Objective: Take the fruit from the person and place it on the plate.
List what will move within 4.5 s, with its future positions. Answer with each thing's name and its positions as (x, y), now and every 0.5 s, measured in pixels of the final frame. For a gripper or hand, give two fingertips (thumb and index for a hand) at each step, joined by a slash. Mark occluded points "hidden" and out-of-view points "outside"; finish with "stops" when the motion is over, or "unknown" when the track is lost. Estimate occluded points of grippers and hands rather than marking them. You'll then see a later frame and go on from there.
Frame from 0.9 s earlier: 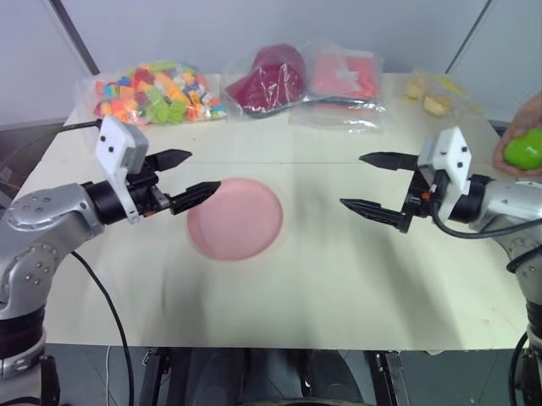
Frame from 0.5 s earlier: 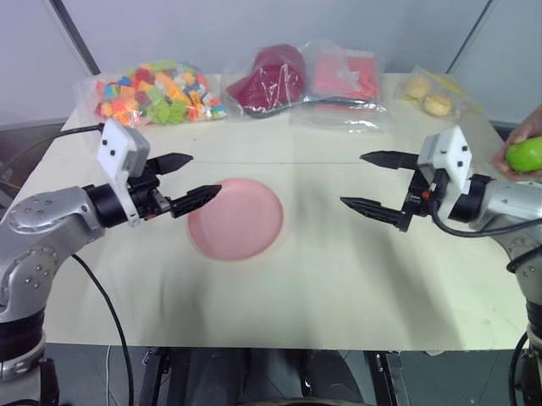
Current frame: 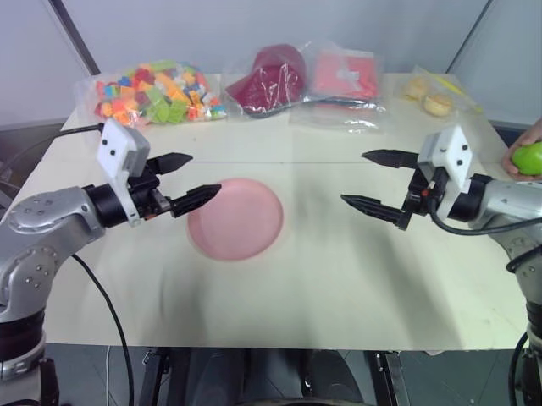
green apple: (534, 158) (524, 146) (239, 38) (220, 53) (220, 53) (217, 53) (217, 55) (226, 113) (231, 186) (233, 221)
left gripper: (193, 156)/(222, 185) (196, 154)/(224, 183) (198, 145)/(227, 173) (212, 103)/(229, 89) (212, 78)/(218, 52) (215, 68)/(220, 43) (215, 65)/(220, 46) (223, 116)/(232, 111) (226, 183)/(238, 188) (228, 215)/(240, 223)
right gripper: (361, 155)/(340, 195) (362, 155)/(340, 195) (363, 153)/(340, 193) (359, 150)/(336, 190) (359, 149)/(336, 190) (360, 151)/(338, 192) (363, 152)/(339, 193) (361, 153)/(338, 194) (349, 165)/(327, 206) (341, 171)/(320, 211)
human hand: (521, 143)/(510, 158) (525, 128)/(506, 138) (249, 23)/(221, 14) (225, 36)/(204, 25) (225, 32)/(199, 29) (224, 31)/(195, 29) (222, 35)/(195, 32) (353, 119)/(341, 111) outside outside

